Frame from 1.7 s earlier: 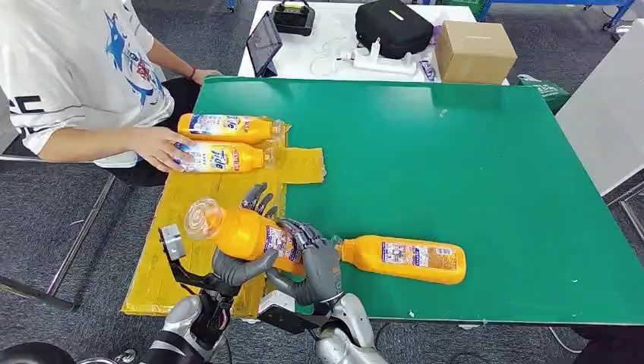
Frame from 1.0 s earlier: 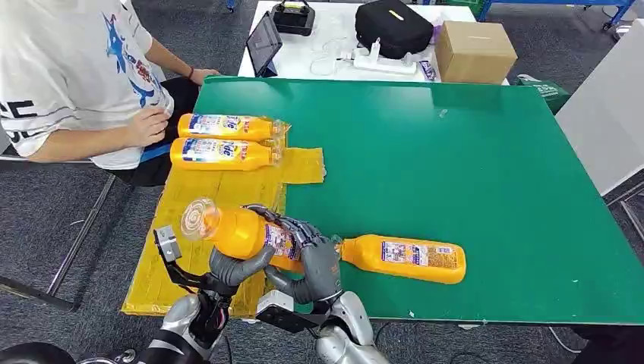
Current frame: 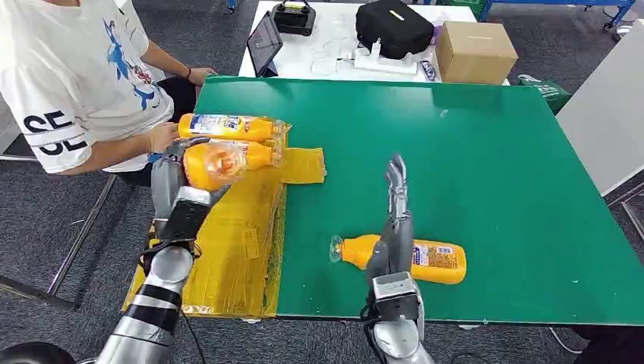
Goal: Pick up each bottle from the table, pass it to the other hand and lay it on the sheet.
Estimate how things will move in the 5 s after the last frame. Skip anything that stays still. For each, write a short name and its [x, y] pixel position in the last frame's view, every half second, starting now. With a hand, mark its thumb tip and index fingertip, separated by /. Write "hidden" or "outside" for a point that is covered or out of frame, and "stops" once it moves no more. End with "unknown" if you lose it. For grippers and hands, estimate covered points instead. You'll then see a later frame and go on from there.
orange detergent bottle: [214, 165] [209, 190] [206, 207] [207, 211] [210, 214] [213, 211] [216, 198] [221, 175] stops
orange detergent bottle: [401, 257] [401, 257] [401, 257] [401, 257] [401, 257] [401, 257] [401, 257] [401, 256] [401, 240] [404, 231] [410, 235]
left robot hand: [227, 185]/[198, 141] [216, 210]/[220, 176] [209, 226]/[233, 196] [219, 230]/[235, 191] [228, 228]/[237, 185] [212, 217]/[203, 178] [199, 209]/[137, 164] [215, 217]/[157, 171] [225, 215]/[170, 170] [233, 213]/[182, 169] [238, 215]/[188, 172]
right robot hand: [377, 244]/[392, 161] [395, 244]/[426, 156] [400, 245]/[437, 154] [388, 246]/[417, 155] [378, 236]/[395, 156] [377, 234]/[386, 176] [391, 262]/[401, 211] [409, 263]/[416, 214] [415, 263]/[422, 210] [420, 261]/[420, 213] [426, 262]/[424, 220]
human hand on the left: [175, 124]/[179, 132] [179, 130]/[191, 139] [173, 131]/[187, 138] [160, 145]/[162, 157] [162, 176]/[152, 196] [170, 176]/[163, 196] [176, 170]/[174, 187] [174, 156]/[180, 170] [150, 88]/[156, 98] [129, 42]/[140, 44] [139, 46]/[151, 50]
human hand on the right: [200, 82]/[216, 74] [184, 92]/[214, 86] [177, 105]/[210, 100] [186, 113]/[210, 112] [191, 113]/[216, 112] [191, 112]/[216, 112] [192, 110]/[218, 111] [192, 110]/[218, 111] [189, 88]/[198, 96] [131, 95]/[135, 110] [139, 88]/[144, 95]

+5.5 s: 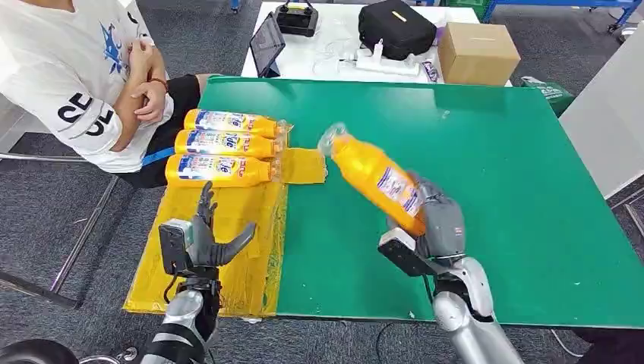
orange detergent bottle: [378, 182] [423, 151] [373, 181] [323, 211] [273, 241] [265, 249] [259, 252] [258, 247] [244, 228] [220, 202] [213, 206]
left robot hand: [253, 224]/[210, 182] [275, 230]/[245, 184] [283, 243]/[262, 189] [291, 255]/[279, 194] [299, 267]/[296, 199] [290, 270]/[286, 204] [280, 266]/[278, 219] [282, 257]/[276, 222] [264, 240]/[261, 204] [227, 217]/[237, 181] [213, 223]/[232, 188]
right robot hand: [392, 222]/[411, 176] [412, 195]/[467, 148] [369, 226]/[411, 176] [327, 257]/[355, 203] [285, 288]/[299, 231] [280, 289]/[292, 235] [275, 288]/[286, 237] [276, 285]/[286, 226] [311, 277]/[332, 199] [365, 266]/[405, 167] [397, 262]/[447, 156]
human hand on the left: [136, 42]/[147, 43] [135, 43]/[146, 44] [136, 44]/[148, 46] [138, 45]/[150, 48] [139, 45]/[152, 50] [124, 30]/[140, 24] [94, 11]/[112, 6] [90, 3]/[108, 0] [112, 18]/[129, 17] [136, 42]/[150, 45] [146, 53]/[160, 59]
human hand on the right: [132, 96]/[128, 116] [139, 97]/[138, 109] [143, 82]/[142, 96] [146, 68]/[145, 82] [150, 53]/[149, 69] [185, 73]/[196, 72] [199, 81]/[216, 74] stops

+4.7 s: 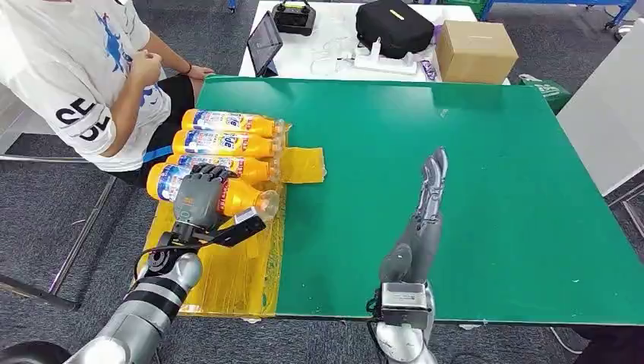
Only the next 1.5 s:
orange detergent bottle: [210, 191] [214, 215] [221, 216] [224, 218]
left robot hand: [212, 208]/[227, 172] [213, 232]/[235, 198] [225, 238]/[243, 197] [259, 244]/[256, 191]
right robot hand: [386, 262]/[435, 154] [404, 261]/[455, 157] [394, 250]/[423, 158] [389, 229]/[404, 158]

